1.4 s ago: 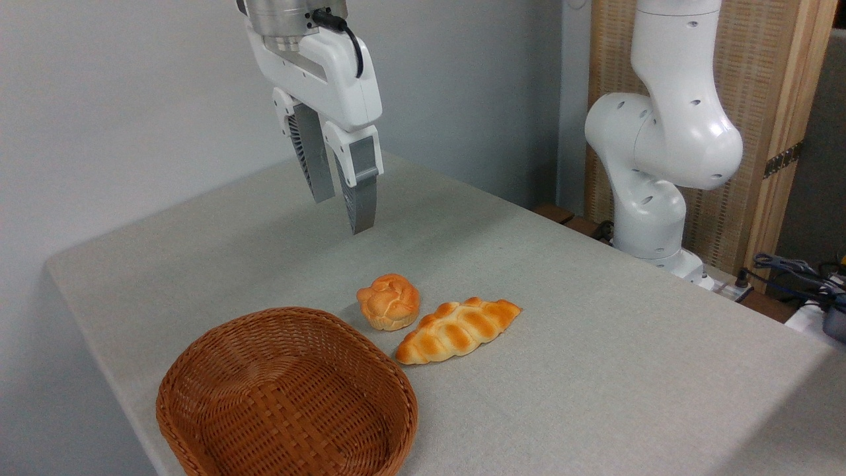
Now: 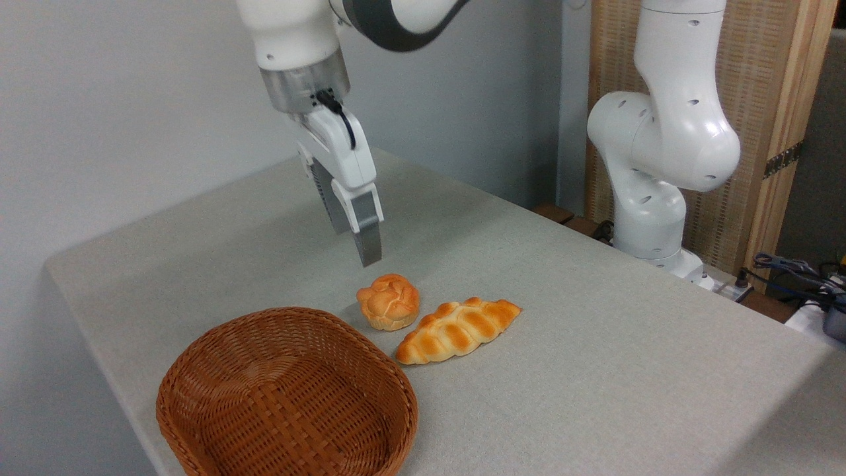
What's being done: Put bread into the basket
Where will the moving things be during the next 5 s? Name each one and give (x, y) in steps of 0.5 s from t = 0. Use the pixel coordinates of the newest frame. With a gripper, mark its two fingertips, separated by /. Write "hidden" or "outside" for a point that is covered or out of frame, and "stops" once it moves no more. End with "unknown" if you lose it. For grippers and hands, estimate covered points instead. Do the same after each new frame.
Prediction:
round bread roll: (389, 301) (389, 301) (389, 301) (390, 303) (354, 260) (317, 278) (278, 336) (259, 365) stops
white gripper with gray fingers: (342, 231)/(371, 263) (366, 264)/(389, 299) (374, 284)/(395, 319) (379, 295)/(391, 312) (345, 250)/(356, 267) (310, 265)/(321, 283) (273, 321)/(285, 341) (253, 337)/(273, 370) (257, 305)/(284, 347) (296, 231)/(332, 269) (327, 188)/(369, 222)

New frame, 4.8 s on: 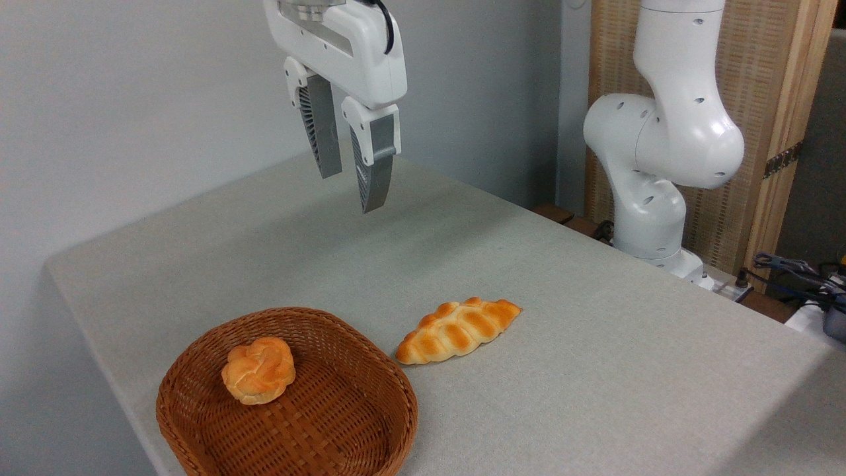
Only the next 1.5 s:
white gripper with gray fingers: (330, 175)/(373, 209) (321, 208)/(364, 241) stops

